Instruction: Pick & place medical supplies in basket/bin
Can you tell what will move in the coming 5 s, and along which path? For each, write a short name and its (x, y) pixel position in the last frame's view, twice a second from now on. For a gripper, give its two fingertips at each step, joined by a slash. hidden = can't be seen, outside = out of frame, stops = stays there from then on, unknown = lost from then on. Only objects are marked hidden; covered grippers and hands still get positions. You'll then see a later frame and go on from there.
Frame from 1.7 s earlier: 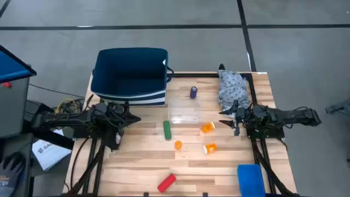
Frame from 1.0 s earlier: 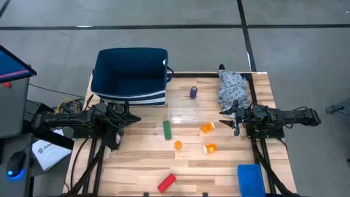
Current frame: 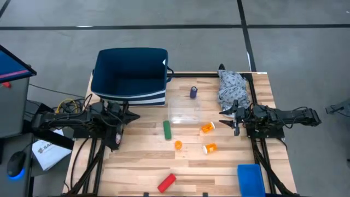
robot's left gripper: (141, 117)/(141, 117) (137, 113)/(137, 113) (131, 110)/(131, 110) (132, 102)/(132, 102) (118, 88)/(117, 91) (119, 101)/(116, 104) (107, 111)/(101, 116) (122, 106)/(118, 121) (119, 96)/(123, 112) (111, 107)/(116, 125) (114, 105)/(120, 123)
robot's right gripper: (218, 120)/(219, 113) (218, 120)/(219, 113) (218, 120)/(219, 113) (218, 120)/(219, 113) (220, 114)/(220, 108) (223, 109)/(221, 107) (230, 108)/(225, 107) (226, 114)/(222, 110) (225, 131)/(225, 126) (235, 153)/(237, 147) (235, 124)/(240, 117)

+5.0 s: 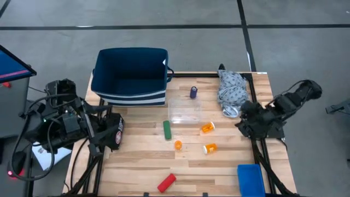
grey patterned cloth: (233, 93) (233, 93) (233, 93) (233, 93) (234, 91) (229, 82) (208, 71) (175, 60) (137, 61) (141, 65) (145, 72)
robot's left gripper: (114, 105)/(120, 123) (117, 97)/(126, 114) (119, 97)/(127, 114) (119, 98)/(127, 114) stops
robot's right gripper: (235, 124)/(240, 117) (229, 105)/(241, 98) (227, 91)/(240, 87) (227, 93)/(237, 91) (234, 88)/(235, 88) (234, 86)/(234, 86) (227, 71)/(227, 71) (180, 66)/(180, 66) (144, 60)/(144, 60) (146, 62)/(146, 62) (147, 63)/(149, 63)

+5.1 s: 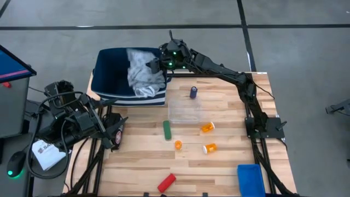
grey patterned cloth: (145, 73) (146, 80) (146, 87) stops
robot's left gripper: (120, 99)/(129, 116) (119, 99)/(129, 116) (118, 96)/(127, 113) (119, 92)/(129, 109) (120, 90)/(130, 105) (122, 90)/(132, 104) (124, 88)/(134, 102) stops
robot's right gripper: (146, 63)/(149, 62) (156, 69)/(161, 64) (199, 101)/(200, 91) (195, 102)/(197, 93) (190, 102)/(192, 94) (190, 91)/(196, 86) (189, 92)/(195, 87) (187, 93)/(193, 87) (187, 95)/(193, 90) stops

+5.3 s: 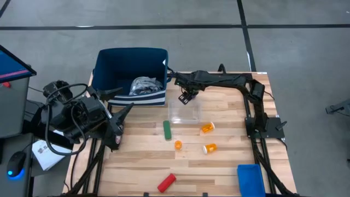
robot's right gripper: (189, 95)/(194, 89) (193, 91)/(193, 91) (194, 101)/(194, 101) (195, 112)/(195, 111) (195, 112)/(195, 112) (192, 114)/(192, 113) (194, 115)/(194, 114) (194, 116)/(194, 116) (192, 118)/(196, 114) stops

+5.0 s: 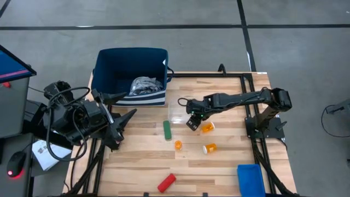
robot's left gripper: (128, 93)/(137, 108) (129, 94)/(137, 109) (126, 101)/(134, 117) (120, 136)/(126, 157) (140, 149)/(151, 171) (159, 129)/(173, 147) (159, 110)/(174, 127) (177, 127)/(191, 152) (170, 147)/(184, 166) (184, 151)/(195, 166) (183, 99)/(196, 113)
robot's right gripper: (193, 120)/(197, 115) (193, 117)/(198, 112) (188, 123)/(192, 118) (190, 123)/(194, 119) (202, 131)/(203, 126) (222, 147)/(220, 139) (226, 148)/(224, 141) (229, 149)/(226, 141) (232, 152)/(228, 144) (239, 158)/(234, 149) (240, 156)/(235, 148)

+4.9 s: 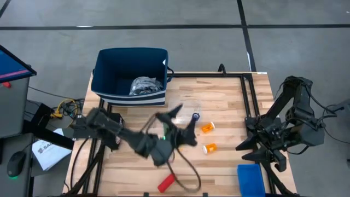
green bandage roll: (167, 130) hidden (167, 130) (167, 130) (167, 130) (167, 130) (167, 130) (167, 130) (167, 130) (169, 127) (172, 120)
robot's left gripper: (183, 105)/(195, 117) (178, 110)/(185, 128) (157, 139)/(160, 155) (163, 141)/(167, 155) (165, 139)/(169, 149) (166, 132)/(169, 139) (167, 134)/(169, 138) (167, 136)/(168, 138) (166, 134)/(166, 134) (165, 132)/(165, 132) (173, 118)/(173, 118)
robot's right gripper: (241, 157)/(235, 149) (239, 151)/(234, 144) (238, 149)/(234, 142) (238, 149)/(234, 142) (238, 149)/(234, 142) (237, 148)/(233, 141) (239, 149)/(234, 142) stops

